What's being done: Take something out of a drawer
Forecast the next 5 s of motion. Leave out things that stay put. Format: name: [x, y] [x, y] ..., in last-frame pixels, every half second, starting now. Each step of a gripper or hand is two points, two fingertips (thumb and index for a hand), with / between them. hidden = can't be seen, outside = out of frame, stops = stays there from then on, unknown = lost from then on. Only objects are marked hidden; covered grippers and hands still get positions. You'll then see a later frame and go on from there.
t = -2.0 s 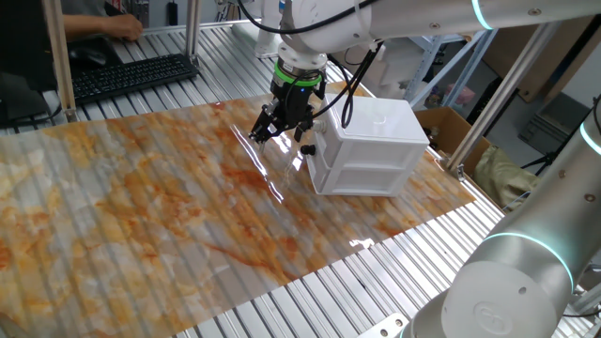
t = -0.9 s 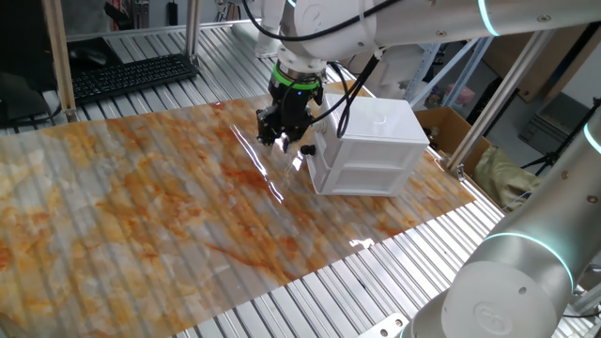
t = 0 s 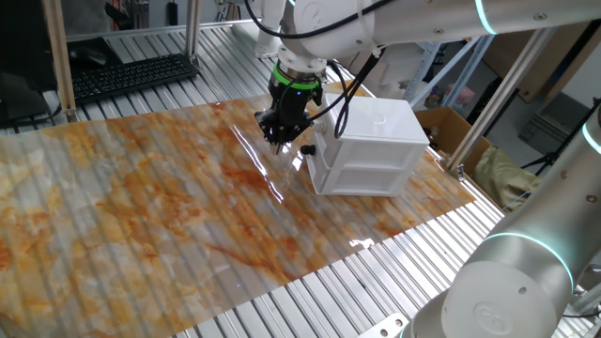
human hand: outside outside outside outside [138, 27]/[134, 36] [139, 30]/[135, 38] [139, 32]/[135, 40] [130, 29]/[127, 38] [125, 28]/[120, 38] stops
gripper: [273, 152]/[273, 152] [274, 153]/[274, 153] [276, 153]/[276, 153] [280, 151]/[280, 151] [283, 146]/[283, 146] [287, 137]/[287, 137] [294, 129]/[294, 129] [294, 124]/[294, 124] [294, 118]/[297, 122] [297, 116]/[302, 125] [303, 115]/[307, 124]

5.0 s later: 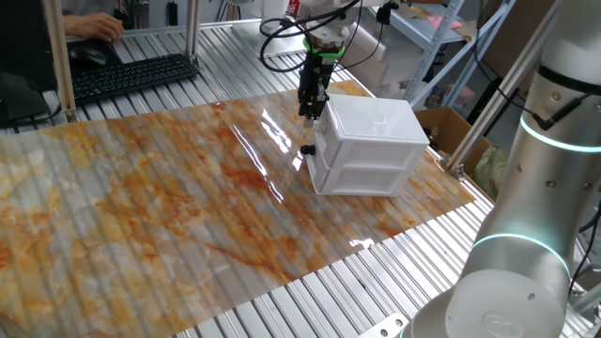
gripper: [303, 115]/[307, 124] [305, 113]/[309, 126] [305, 113]/[309, 127] [307, 114]/[311, 128] [309, 117]/[313, 131] [311, 121]/[315, 136] [311, 124]/[314, 134] stops

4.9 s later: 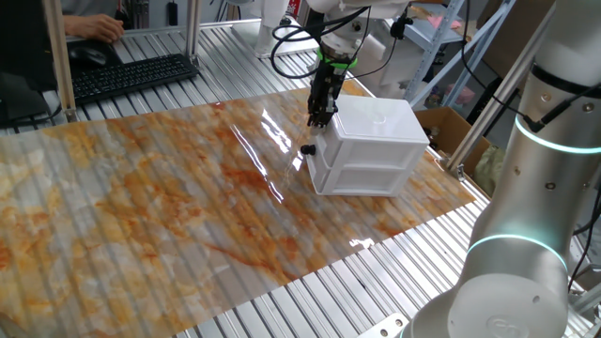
white plastic drawer with white knob: [365, 135] [363, 135] [362, 134] [359, 134] [354, 134] [349, 134] [346, 134] [342, 134] [337, 133] [332, 133] [329, 133]
wooden block: hidden hidden hidden hidden [336, 133] [332, 133] [329, 133] [325, 133] [320, 133] [316, 132] [312, 132]
gripper: [311, 126]/[313, 132] [310, 126]/[312, 132] [308, 125]/[310, 131] [305, 125]/[307, 131] [300, 124]/[301, 130] [295, 124]/[296, 130] [290, 124]/[292, 130] [286, 124]/[287, 130] [280, 124]/[281, 130] [276, 124]/[277, 130] [271, 124]/[272, 130]

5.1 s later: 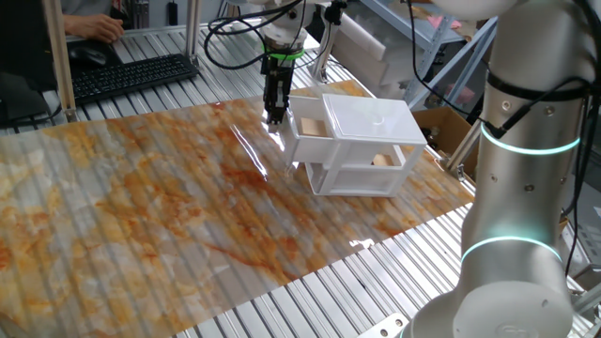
gripper: [270, 124]/[271, 130] [271, 124]/[272, 130] [270, 122]/[271, 131] [274, 104]/[277, 125] [282, 94]/[286, 116] [291, 94]/[297, 116] [300, 101]/[306, 123] [302, 105]/[307, 127] [302, 111]/[307, 133] [300, 116]/[304, 135] [299, 115]/[305, 138]

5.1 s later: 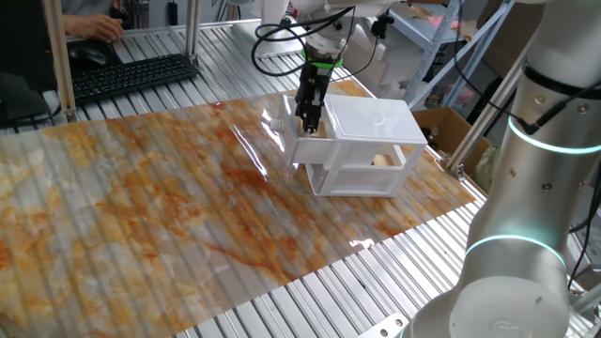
gripper: [299, 115]/[304, 139] [299, 116]/[304, 138] [299, 122]/[303, 141] [298, 120]/[303, 143] [298, 123]/[303, 143] [298, 125]/[303, 143] [297, 127]/[303, 142] [300, 124]/[306, 138] [305, 121]/[312, 134] [303, 124]/[309, 138] [299, 125]/[305, 139]

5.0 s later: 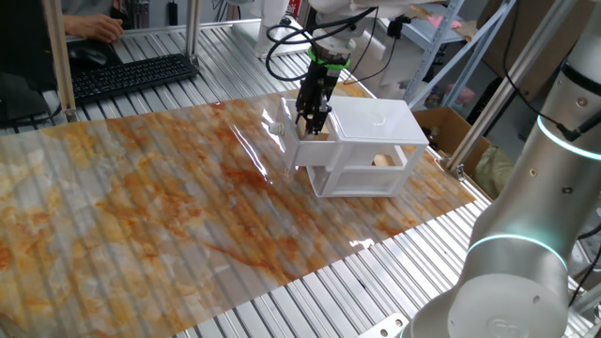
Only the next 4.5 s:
wooden block: [308, 126] [306, 124] [305, 120] [308, 121] [310, 121] [312, 125] [305, 144] [293, 166] [282, 182] [276, 196]
gripper: [299, 125]/[305, 139] [296, 123]/[304, 138] [297, 118]/[308, 133] [298, 115]/[315, 128] [300, 113]/[322, 124] [295, 126]/[322, 133] [286, 151]/[313, 153] [274, 175]/[299, 171] [262, 193]/[287, 187] [259, 206]/[281, 199]

